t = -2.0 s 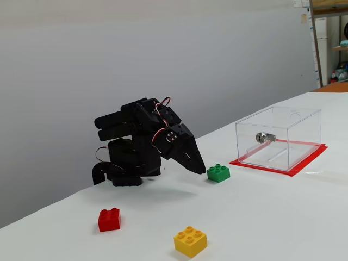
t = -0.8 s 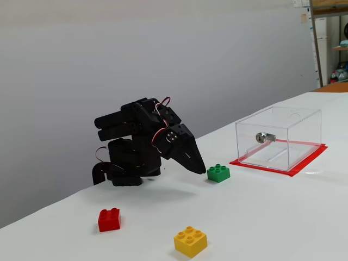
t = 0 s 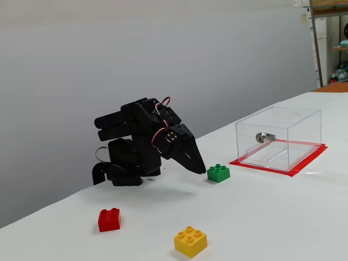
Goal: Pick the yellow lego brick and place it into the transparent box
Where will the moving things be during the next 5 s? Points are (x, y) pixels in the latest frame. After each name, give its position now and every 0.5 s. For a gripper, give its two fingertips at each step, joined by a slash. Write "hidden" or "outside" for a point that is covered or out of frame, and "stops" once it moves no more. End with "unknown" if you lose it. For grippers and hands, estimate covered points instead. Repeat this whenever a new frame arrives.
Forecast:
gripper: (200, 180)/(200, 180) (200, 180)/(200, 180) (200, 180)/(200, 180) (205, 165)/(205, 165) (206, 144)/(206, 144) (195, 122)/(194, 122) (171, 129)/(170, 129) (148, 164)/(147, 164) (150, 187)/(150, 187) (175, 183)/(175, 184) (168, 196)/(167, 196)

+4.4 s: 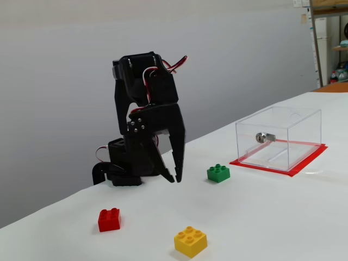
yellow lego brick: (190, 242) (190, 242) (190, 242) (190, 242) (190, 242) (190, 242) (190, 242) (190, 242) (191, 242) (192, 242) (204, 218)
gripper: (175, 182)/(174, 182) (168, 195)/(168, 196) (166, 199)/(152, 200) (169, 209)/(151, 213) (187, 211)/(161, 215) (192, 238)/(166, 239) (203, 241)/(176, 242) (202, 248)/(176, 248) (200, 257)/(173, 255) (197, 258)/(183, 257) (206, 246)/(192, 246)

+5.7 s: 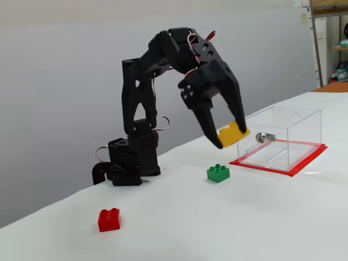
yellow lego brick: (233, 134) (253, 101) (272, 68) (278, 67) (281, 76) (281, 80) (280, 100) (273, 145) stops
gripper: (244, 134)/(230, 142) (272, 74)/(261, 84) (287, 56)/(281, 65) (286, 61)/(283, 68) (291, 70)/(291, 76) (290, 71)/(290, 77) (290, 71)/(290, 79) (291, 71)/(291, 79) (295, 72)/(294, 80) (294, 71)/(293, 77) (273, 68)/(273, 69)

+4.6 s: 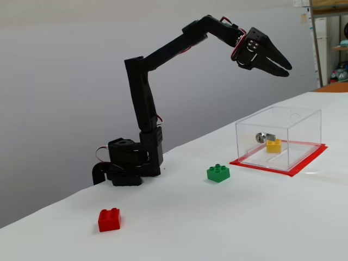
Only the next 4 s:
gripper: (291, 70)/(290, 73) (266, 70)/(266, 70) (238, 91)/(238, 91) (214, 129)/(214, 129) (202, 155)/(202, 155) (199, 167)/(199, 167) (199, 177)/(198, 177) (198, 180)/(198, 181) (198, 180)/(198, 181)

